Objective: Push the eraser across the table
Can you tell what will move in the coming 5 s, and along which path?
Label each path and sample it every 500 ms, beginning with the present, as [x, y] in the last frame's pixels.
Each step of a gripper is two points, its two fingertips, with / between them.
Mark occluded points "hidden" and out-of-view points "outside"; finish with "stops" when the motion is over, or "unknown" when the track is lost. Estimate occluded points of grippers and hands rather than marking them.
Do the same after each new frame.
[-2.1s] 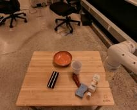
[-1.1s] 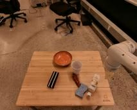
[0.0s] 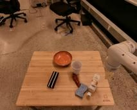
black eraser with white stripes: [53, 80] [53, 80] [53, 80] [53, 80] [53, 80] [53, 80] [53, 80] [53, 80] [53, 80] [52, 79] [48, 79]
robot's right gripper: [105, 78]/[102, 65] [104, 79]/[100, 67] [92, 78]/[88, 66] [79, 80]/[74, 69] [73, 84]/[67, 73] [70, 89]/[63, 77] [70, 89]/[63, 77] [66, 87]/[59, 76] [64, 85]/[58, 76] [62, 86]/[55, 77] [58, 86]/[51, 77]

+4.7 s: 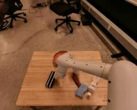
black eraser with white stripes: [51, 79] [46, 79] [42, 79] [39, 78] [36, 78] [36, 78] [36, 78] [36, 78] [36, 78] [36, 78] [34, 76]
robot's right gripper: [60, 86]/[54, 77] [56, 86]/[49, 77] [52, 85]/[44, 77] [48, 83]/[41, 76] [44, 80]/[37, 73] [49, 82]/[41, 74] [48, 92]/[37, 85] [43, 98]/[32, 91] [44, 96]/[34, 90] [45, 93]/[35, 87] [44, 90]/[34, 84]

